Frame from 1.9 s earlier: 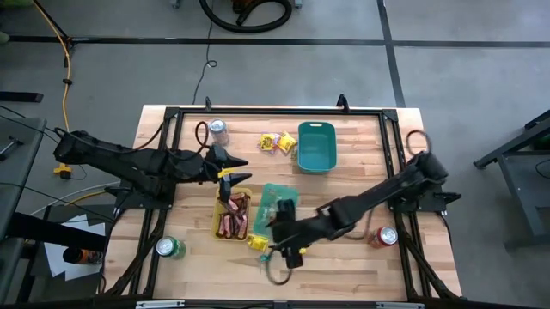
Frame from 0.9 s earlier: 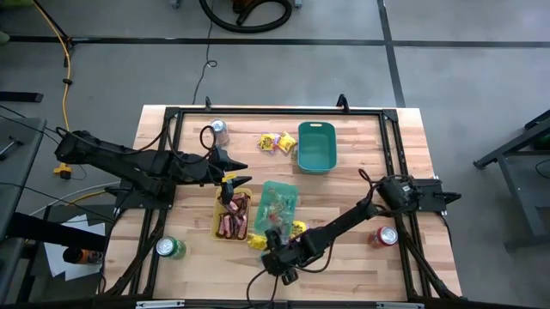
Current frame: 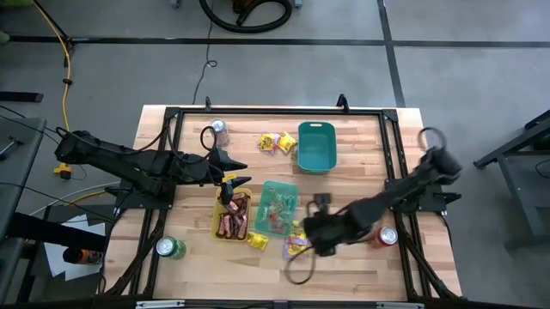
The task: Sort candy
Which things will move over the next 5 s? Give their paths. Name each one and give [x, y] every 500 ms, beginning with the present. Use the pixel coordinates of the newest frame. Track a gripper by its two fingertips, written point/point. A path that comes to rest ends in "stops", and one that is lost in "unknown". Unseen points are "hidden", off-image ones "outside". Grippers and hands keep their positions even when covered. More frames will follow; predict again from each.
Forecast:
small teal wrapped candy: hidden [306, 224] [277, 212] [274, 204] [271, 209] [270, 203] [273, 209] stops
robot's left gripper: [247, 167]/[251, 178] [249, 171]/[251, 182] [247, 198]/[247, 200] [248, 200]/[248, 200] [248, 198]/[248, 198] [248, 198]/[248, 198] [248, 198]/[248, 198] [248, 196]/[248, 196] [249, 193]/[249, 193] [248, 184]/[248, 184] [248, 184]/[248, 184]
robot's right gripper: [310, 223]/[310, 223] [311, 226]/[311, 226] [280, 213]/[280, 213] [277, 206]/[277, 206] [273, 209]/[273, 209] [273, 206]/[274, 203] [275, 210]/[278, 197] [269, 152]/[275, 139] [270, 142]/[276, 132] [290, 165]/[294, 154] [293, 162]/[296, 152]

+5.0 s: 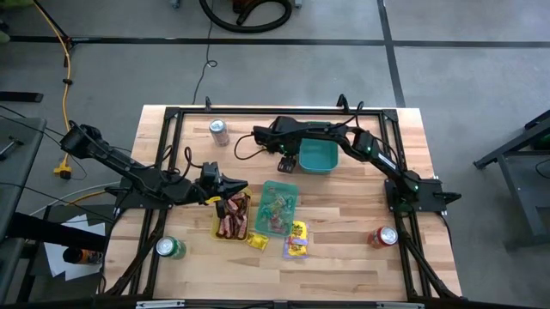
robot's left gripper: [248, 184]/[248, 184] [248, 185]/[248, 185] [248, 189]/[248, 189] [248, 193]/[248, 193] [249, 199]/[249, 199] [252, 185]/[252, 185] stops
robot's right gripper: [293, 162]/[296, 152] [295, 155]/[295, 154] [273, 149]/[273, 149] [275, 165]/[275, 165] [279, 207]/[279, 207] [279, 208]/[279, 208] [279, 207]/[279, 205] [286, 219]/[285, 208] [308, 243]/[310, 230] [300, 246]/[300, 234] [300, 242]/[300, 235]

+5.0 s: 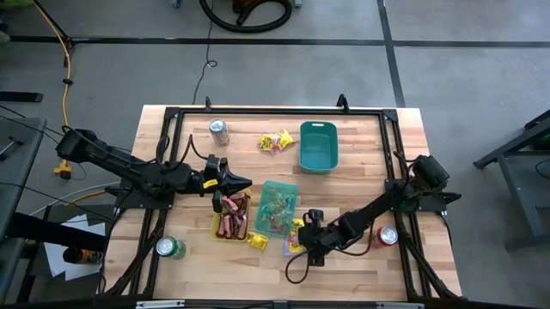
yellow and purple candy packet: [298, 231] [297, 227] [293, 217] [285, 205] [299, 165] [315, 130] [316, 133] [315, 152] stops
robot's left gripper: [252, 184]/[252, 184] [252, 184]/[252, 184] [252, 184]/[252, 184] [252, 184]/[252, 184] [252, 184]/[252, 184] [252, 184]/[252, 184] [252, 182]/[252, 182] [252, 182]/[252, 182] [252, 183]/[252, 183] [252, 183]/[252, 183] [256, 140]/[260, 145]
robot's right gripper: [300, 242]/[300, 235] [300, 240]/[300, 240] [308, 224]/[308, 224] [289, 204]/[289, 204] [303, 160]/[303, 160] [322, 127]/[322, 127] [320, 128]/[321, 127] [306, 160]/[310, 154] [301, 232]/[300, 221] [301, 253]/[300, 242] [300, 253]/[300, 242]

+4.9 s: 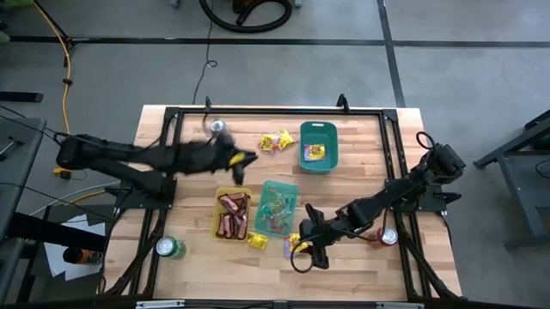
yellow and purple candy packet: [269, 141] [269, 141] [269, 141] [269, 141] [267, 135] [256, 154] [258, 154] [260, 154] [258, 155] stops
yellow and purple candy packet: [267, 144] hidden hidden hidden [266, 138] [255, 158] stops
robot's left gripper: [256, 154]/[257, 157] [255, 134]/[263, 139] [258, 141]/[266, 145] [264, 143]/[265, 143] [261, 136]/[261, 136] [249, 158]/[249, 159] [249, 154]/[254, 157] [253, 157]/[254, 157] [250, 151]/[250, 151] [247, 159]/[250, 160] [248, 157]/[253, 159]

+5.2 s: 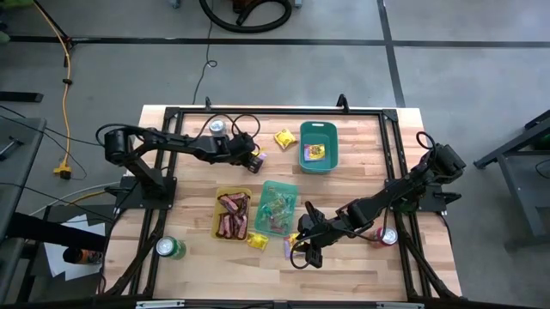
yellow and purple candy packet: [256, 155] [281, 126] [292, 135] [303, 144] [315, 154] stops
yellow and purple candy packet: [297, 245] [297, 245] [297, 245] [297, 245] [297, 245] [297, 245] [296, 245] [295, 245] hidden [300, 196] [290, 192]
robot's left gripper: [250, 157]/[251, 158] [277, 129]/[277, 129] [307, 142]/[307, 142] [305, 145]/[309, 149] [282, 141]/[284, 147] [235, 160]/[236, 165] stops
robot's right gripper: [295, 250]/[297, 240] [293, 246]/[294, 236] [289, 247]/[290, 238] [289, 249]/[290, 240] [295, 258]/[295, 248] [306, 253]/[305, 242] [304, 246]/[302, 235] [302, 248]/[300, 238] [316, 242]/[315, 241] [321, 212]/[321, 212] [287, 191]/[287, 191]

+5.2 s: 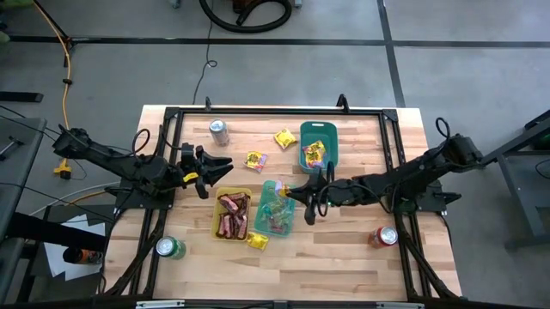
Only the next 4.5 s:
yellow and purple candy packet: [255, 160] [255, 160] [255, 160] [255, 160] [255, 160] [255, 160] [256, 160] [259, 158] [270, 158] [284, 175]
yellow and purple candy packet: [283, 190] [303, 142] [310, 151] [315, 157] stops
robot's right gripper: [287, 194]/[287, 193] [304, 148]/[304, 148] [319, 143]/[321, 142] [303, 141]/[311, 137] [262, 148]/[270, 142] [257, 158]/[265, 152] [259, 162]/[266, 157] [265, 145]/[265, 145] [278, 158]/[278, 158] [295, 173]/[295, 173]

